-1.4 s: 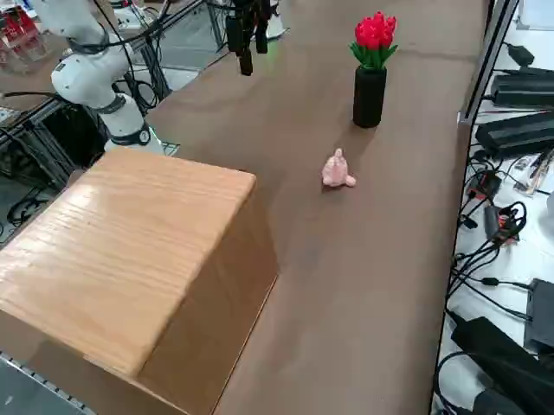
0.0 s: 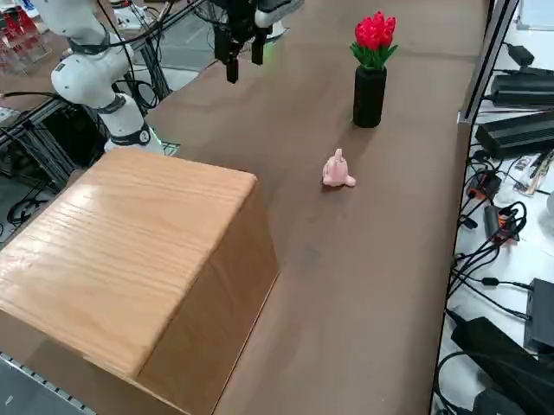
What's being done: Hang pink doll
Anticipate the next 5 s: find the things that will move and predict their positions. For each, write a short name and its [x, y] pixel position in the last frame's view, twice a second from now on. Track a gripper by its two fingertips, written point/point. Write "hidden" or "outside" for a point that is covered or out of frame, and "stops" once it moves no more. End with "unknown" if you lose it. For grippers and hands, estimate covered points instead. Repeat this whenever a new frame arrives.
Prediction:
pink plush doll: [337, 171] [337, 171] [337, 171] [337, 171] [337, 171] [337, 171] [336, 171] [330, 170] [318, 169] [306, 168] [293, 159]
gripper: [232, 81]/[258, 63] [248, 93]/[281, 87] [303, 117]/[335, 117] [321, 144]/[351, 145] [321, 154]/[350, 156] [324, 160]/[350, 162] [331, 165]/[343, 166] [338, 163]/[341, 163] [328, 158]/[331, 158] [311, 161]/[314, 162] [299, 144]/[302, 145]

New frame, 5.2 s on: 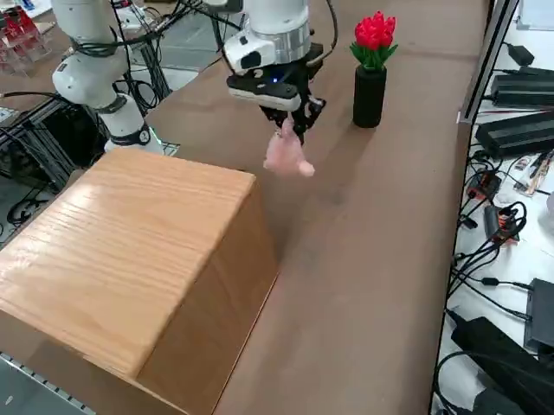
pink plush doll: [287, 154] [275, 160] [266, 166] [264, 171] [261, 175] [261, 177] [262, 178] [263, 182] [267, 195] stops
gripper: [293, 142]/[296, 143] [277, 155]/[280, 156] [269, 154]/[272, 155] [266, 159]/[268, 159] [264, 165]/[266, 165] [263, 167]/[265, 168] [265, 168]/[267, 168] [263, 167]/[268, 169] [250, 162]/[280, 169] [250, 136]/[291, 136] [270, 94]/[309, 81]

